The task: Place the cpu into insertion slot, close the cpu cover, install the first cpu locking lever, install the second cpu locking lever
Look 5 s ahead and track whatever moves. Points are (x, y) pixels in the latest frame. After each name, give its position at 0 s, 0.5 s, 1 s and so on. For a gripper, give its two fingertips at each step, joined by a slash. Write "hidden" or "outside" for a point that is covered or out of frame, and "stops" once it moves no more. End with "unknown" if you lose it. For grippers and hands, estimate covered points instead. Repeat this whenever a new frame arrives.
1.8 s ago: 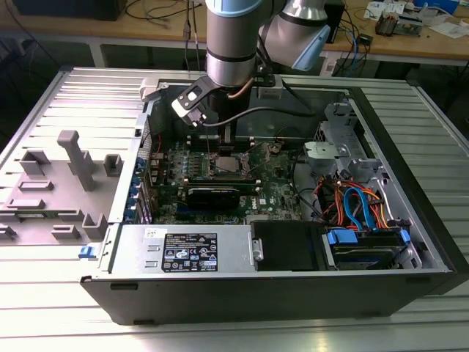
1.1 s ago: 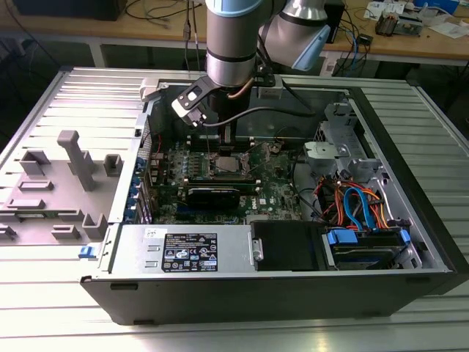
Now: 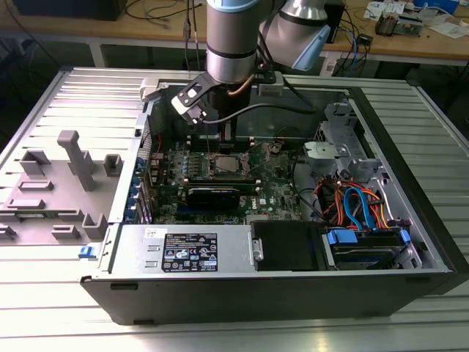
gripper: (225, 152)/(225, 152) (225, 149)/(225, 149) (226, 145)/(226, 145) (226, 143)/(226, 143) (227, 143)/(227, 143) (231, 143)/(231, 143) (233, 144)/(233, 143) stops

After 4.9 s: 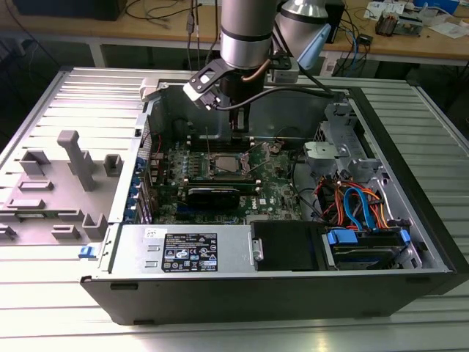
gripper: (236, 143)/(236, 143) (236, 143)/(236, 143) (237, 144)/(237, 143) (238, 144)/(238, 143) (238, 144)/(238, 143) (238, 144)/(238, 143) (238, 144)/(238, 143) (245, 144)/(245, 144) (247, 144)/(247, 144) stops

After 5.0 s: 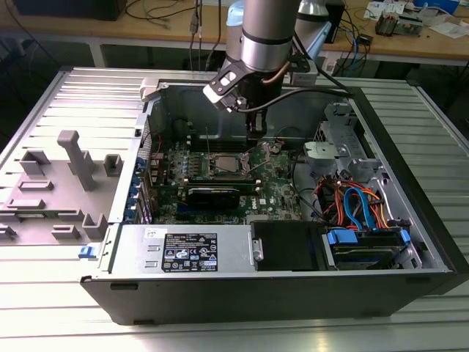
gripper: (251, 145)/(251, 144) (252, 145)/(252, 145) (253, 145)/(253, 145) (254, 145)/(254, 145) (257, 145)/(257, 145) (262, 146)/(262, 145) (269, 146)/(269, 146) (275, 147)/(275, 147) (279, 149)/(279, 149) stops

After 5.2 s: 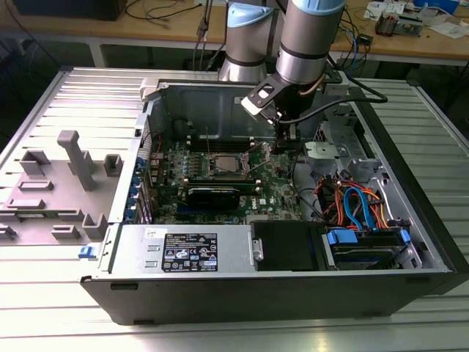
gripper: (278, 151)/(278, 151) (278, 152)/(278, 151) (276, 151)/(276, 151) (275, 151)/(275, 151) (273, 151)/(273, 150) (271, 150)/(271, 150) (268, 150)/(268, 150) (266, 150)/(265, 150) (261, 150)/(261, 149) stops

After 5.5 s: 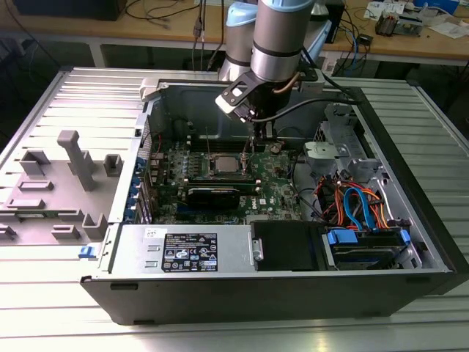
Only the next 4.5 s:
metal CPU socket cover: (248, 154) (243, 156) (238, 159) (234, 161) (229, 164) stops
gripper: (258, 150)/(258, 150) (257, 151)/(257, 151) (253, 151)/(253, 151) (250, 151)/(250, 151) (249, 152)/(249, 152) (246, 154)/(246, 153) (243, 154)/(243, 154) (239, 154)/(239, 154) (234, 156)/(234, 156) (232, 157)/(232, 156)

